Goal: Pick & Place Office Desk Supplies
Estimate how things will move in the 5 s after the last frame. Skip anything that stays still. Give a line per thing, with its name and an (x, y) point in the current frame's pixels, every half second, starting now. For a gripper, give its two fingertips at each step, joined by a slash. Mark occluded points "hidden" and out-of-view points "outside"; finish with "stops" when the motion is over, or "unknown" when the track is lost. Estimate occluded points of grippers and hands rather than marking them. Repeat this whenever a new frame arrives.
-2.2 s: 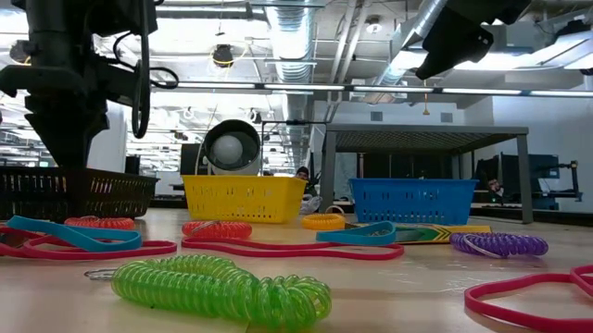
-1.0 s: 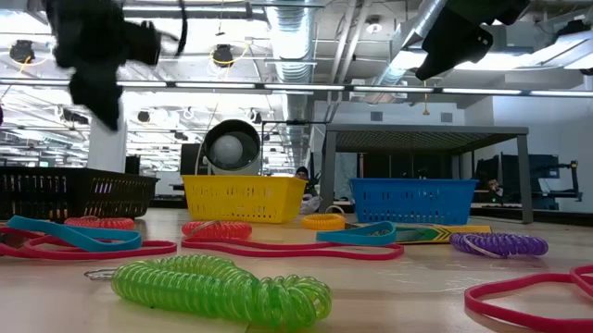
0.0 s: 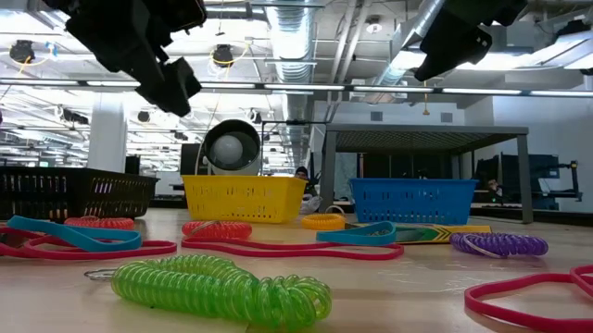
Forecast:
red coil keychain: (217, 230) (217, 230) (217, 230) (217, 230) (217, 230) (217, 230) (223, 230) (209, 229) (196, 228) stops
robot's left gripper: (186, 110)/(161, 83) (210, 76)/(188, 48) (209, 135)/(180, 119) (205, 181)/(166, 179) (214, 211)/(169, 216) (219, 223)/(188, 230) (204, 226)/(204, 226) (220, 165)/(219, 165) (214, 136)/(208, 133) (204, 192)/(176, 182) (190, 247)/(163, 252)
robot's right gripper: (421, 54)/(417, 80) (422, 54)/(417, 80) (427, 52)/(420, 79) (429, 51)/(422, 78) (429, 49)/(422, 77) (431, 47)/(423, 76) (438, 42)/(428, 73) (438, 43)/(428, 73) (437, 41)/(427, 72) (444, 37)/(432, 69) (448, 32)/(435, 66)

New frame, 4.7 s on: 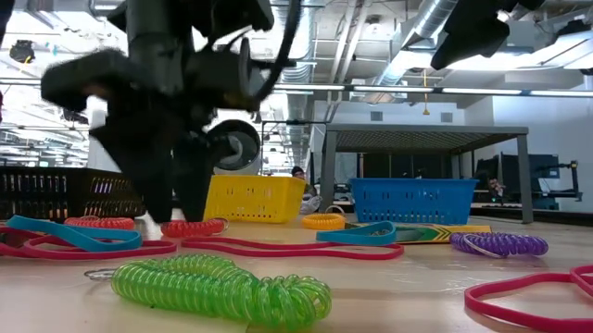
red coil keychain: (193, 228) (196, 227) (201, 227) (202, 194) (205, 114) (138, 79) (93, 130) (83, 155) (79, 185) (76, 187) (80, 204)
robot's left gripper: (192, 225)/(162, 222) (188, 249)/(173, 253) (183, 251)/(183, 251) (193, 197)/(193, 197) (208, 94)/(208, 94) (124, 74)/(124, 73) (83, 125)/(83, 125) (78, 148)/(78, 148) (72, 179)/(71, 179) (70, 182)/(69, 182) (84, 180)/(72, 176)
robot's right gripper: (448, 33)/(435, 67) (448, 32)/(435, 66) (448, 32)/(435, 66) (448, 32)/(435, 66) (448, 32)/(434, 66) (444, 29)/(432, 64) (444, 30)/(432, 64) (436, 34)/(426, 66) (432, 38)/(423, 69) stops

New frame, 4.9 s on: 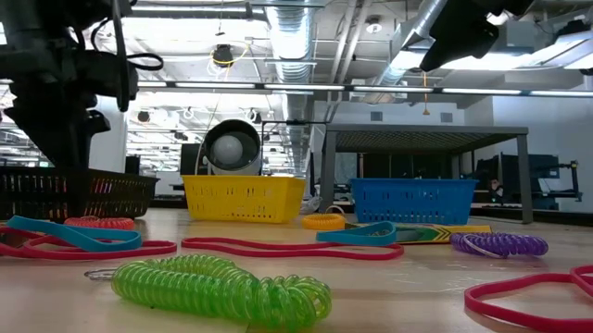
red coil keychain: (99, 225) (99, 225) (99, 225) (99, 225) (99, 225) (99, 225) (99, 225) (104, 225) (112, 213) (119, 164) (107, 122)
robot's left gripper: (83, 180)/(75, 177) (90, 181)/(77, 175) (140, 119)/(126, 105) (139, 140)/(101, 124) (132, 157)/(81, 146) (106, 204)/(49, 201) (105, 227)/(55, 229) (95, 243)/(67, 246) (89, 234)/(88, 234) (136, 138)/(136, 138) (125, 97)/(125, 97)

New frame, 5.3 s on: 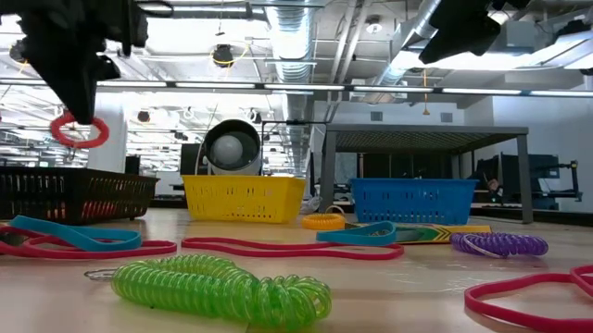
red coil keychain: (80, 131) (77, 158) (79, 173) (88, 197) (91, 207) (91, 207) (91, 207) (91, 207) (91, 207) (93, 207) (97, 207)
black plastic basket: (72, 194) (72, 194) (72, 194) (72, 194) (72, 194) (72, 194) (72, 194) (72, 194) (72, 194) (77, 195) (90, 195)
robot's left gripper: (90, 123)/(90, 123) (86, 154)/(86, 154) (86, 166)/(86, 166) (90, 168)/(86, 165) (67, 163)/(65, 146) (115, 52)/(111, 17) (50, 3)/outside (9, 95)/outside outside (12, 194)/(4, 181) (56, 200)/(50, 191)
robot's right gripper: (433, 27)/(422, 61) (434, 27)/(423, 61) (434, 27)/(423, 61) (436, 26)/(425, 60) (436, 26)/(425, 60) (448, 18)/(433, 56) (452, 7)/(434, 49) (451, 5)/(433, 47) outside/(445, 42) stops

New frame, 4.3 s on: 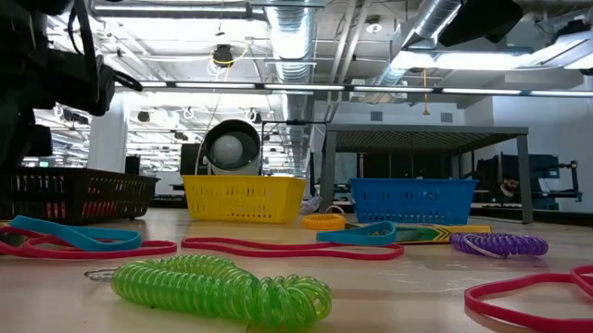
red coil keychain: (82, 207) (88, 208) (94, 208) (96, 208) (95, 206) (88, 201) (89, 208) stops
black plastic basket: (72, 194) (85, 195) (97, 196) (102, 196) (100, 194) (93, 188) (95, 195) stops
robot's left gripper: outside (50, 198)/(44, 188) (13, 187)/(7, 170) (24, 191)/(19, 176) (1, 216)/outside (5, 198)/outside outside outside outside outside outside
robot's right gripper: outside/(445, 42) outside/(445, 42) outside/(445, 43) outside/(445, 43) outside/(446, 43) outside/(449, 38) outside/(446, 37) outside/(452, 33) outside/(459, 18) stops

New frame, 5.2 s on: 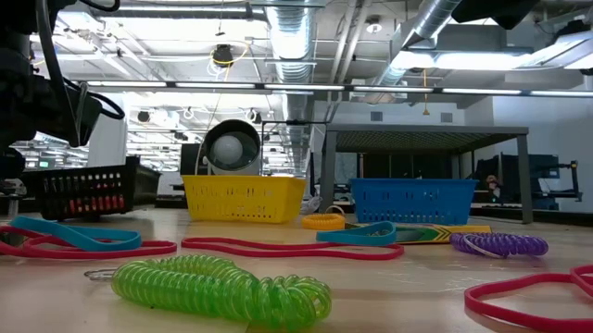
yellow Crayola crayon box: hidden hidden hidden hidden (28, 169) (37, 123) (70, 61) (123, 19) (141, 10) (151, 7) (166, 11)
blue rubber band: (75, 235) (77, 230) (74, 230) (74, 230) (98, 215) (91, 228) (87, 237) stops
robot's right gripper: outside/(458, 17) outside/(456, 12) outside/(456, 12) outside/(456, 12) outside/(448, 16) outside outside outside outside outside outside

